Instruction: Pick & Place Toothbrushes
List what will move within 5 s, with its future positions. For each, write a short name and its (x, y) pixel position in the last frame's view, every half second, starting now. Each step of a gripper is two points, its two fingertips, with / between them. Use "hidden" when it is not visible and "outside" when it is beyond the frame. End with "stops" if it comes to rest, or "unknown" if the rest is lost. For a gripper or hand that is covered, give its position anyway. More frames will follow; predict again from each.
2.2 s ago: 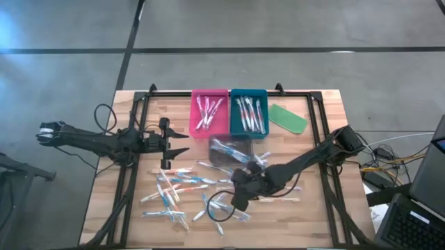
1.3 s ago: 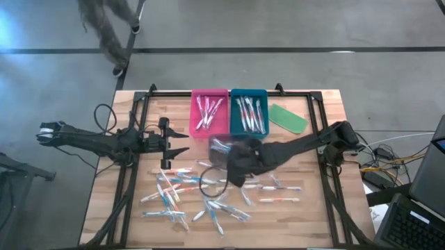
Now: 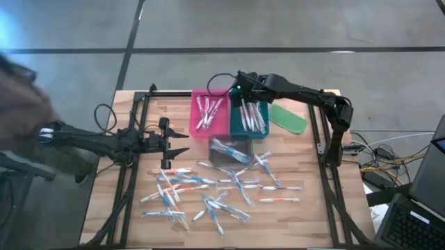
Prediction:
robot's right gripper: (247, 96)/(248, 96) (243, 94)/(244, 94) (244, 98)/(245, 98) (246, 103)/(246, 103) (248, 106)/(249, 105) (248, 106)/(249, 106) (247, 106)/(251, 105) (241, 99)/(246, 98) (236, 93)/(239, 92) (235, 90)/(235, 89) (226, 92)/(226, 92)

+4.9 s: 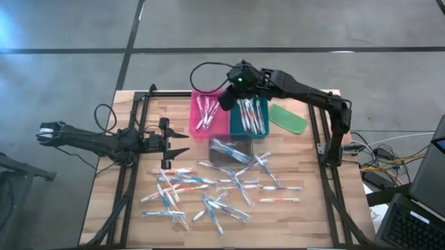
pink and white wrapped toothbrush: (215, 167) (215, 167) (215, 167) (215, 167) (215, 167) (215, 167) (215, 167) (215, 167) (215, 168) (218, 159) (224, 144)
robot's left gripper: (189, 137)/(189, 148) (189, 137)/(190, 149) (191, 140)/(191, 151) (192, 138)/(192, 147) (196, 141)/(197, 149) (195, 145)/(195, 153) (198, 151)/(196, 158) (203, 161)/(201, 168) (205, 164)/(203, 170) (199, 165)/(198, 167) (192, 165)/(192, 167)
robot's right gripper: (227, 90)/(227, 90) (228, 103)/(228, 103) (252, 118)/(252, 118) (260, 143)/(260, 143) (245, 151)/(245, 151) (260, 151)/(260, 151) (283, 146)/(283, 146) stops

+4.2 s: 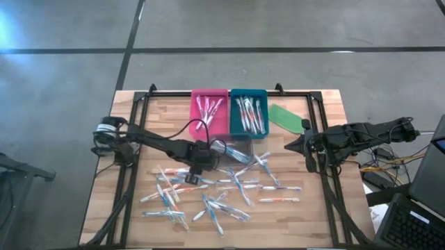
pink and white wrapped toothbrush: (215, 168) (220, 153) (226, 138) (232, 122) (225, 115) (218, 108) (211, 101) (208, 108) (207, 112) stops
robot's left gripper: (204, 164)/(202, 169) (194, 165)/(193, 166) (200, 168)/(199, 169) (220, 125)/(221, 127) (215, 91)/(216, 92) (207, 97)/(208, 97) (207, 112)/(208, 112) (205, 120)/(206, 120) (203, 120)/(205, 120) (202, 120)/(207, 120) (205, 123)/(210, 123)

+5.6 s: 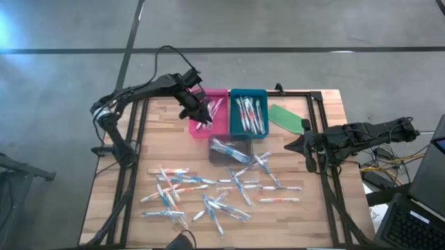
robot's left gripper: (207, 123)/(211, 121) (196, 107)/(199, 107) (190, 97)/(191, 103) (202, 114)/(200, 123) (201, 126)/(199, 134) stops
robot's right gripper: (284, 148)/(284, 148) (283, 146)/(283, 146) (275, 147)/(275, 147) (263, 155)/(263, 155) (262, 159)/(262, 159) (272, 162)/(272, 162) (269, 168)/(269, 167) (265, 174)/(268, 170) (266, 174)/(270, 170) (269, 172)/(270, 171) (272, 171)/(273, 170)

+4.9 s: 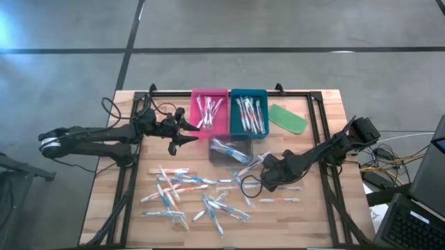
blue and white wrapped toothbrush: (268, 171) (263, 178) (257, 185) (247, 176) (236, 174) (225, 179) (225, 180) (225, 179) (225, 177) (224, 176) (223, 171)
robot's left gripper: (200, 129)/(199, 137) (200, 130)/(199, 137) (200, 130)/(199, 138) (200, 132)/(199, 138) (204, 137)/(203, 141) (206, 159)/(204, 162) (208, 172)/(203, 179) (214, 171)/(213, 175) (224, 180)/(222, 183) (225, 182)/(224, 182) (225, 177)/(225, 177)
robot's right gripper: (273, 170)/(273, 170) (269, 174)/(269, 174) (256, 188)/(256, 187) (249, 167)/(249, 167) (239, 170)/(238, 170) (226, 175)/(226, 175) (225, 176)/(225, 176) (227, 174)/(227, 174) stops

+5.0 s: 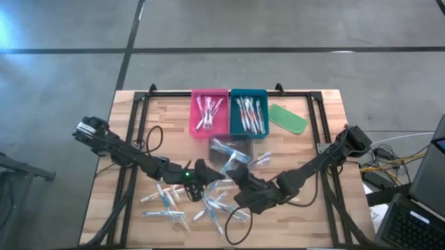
blue and white wrapped toothbrush: (223, 171) (220, 151) (218, 137) (223, 139) (224, 142) (225, 145) (228, 152) hidden hidden hidden hidden
robot's left gripper: (225, 177)/(225, 177) (223, 149)/(223, 150) (219, 130)/(219, 132) (218, 136)/(218, 137) (221, 139)/(221, 141) (222, 145)/(222, 147) (234, 142)/(234, 144) (232, 144)/(231, 145) (231, 145)/(230, 147) stops
robot's right gripper: (228, 173)/(227, 172) (255, 162)/(258, 155) (281, 147)/(284, 143) (282, 145)/(284, 143) (280, 149)/(281, 148) (292, 150)/(293, 148) (295, 148)/(298, 144) (294, 149)/(298, 143) stops

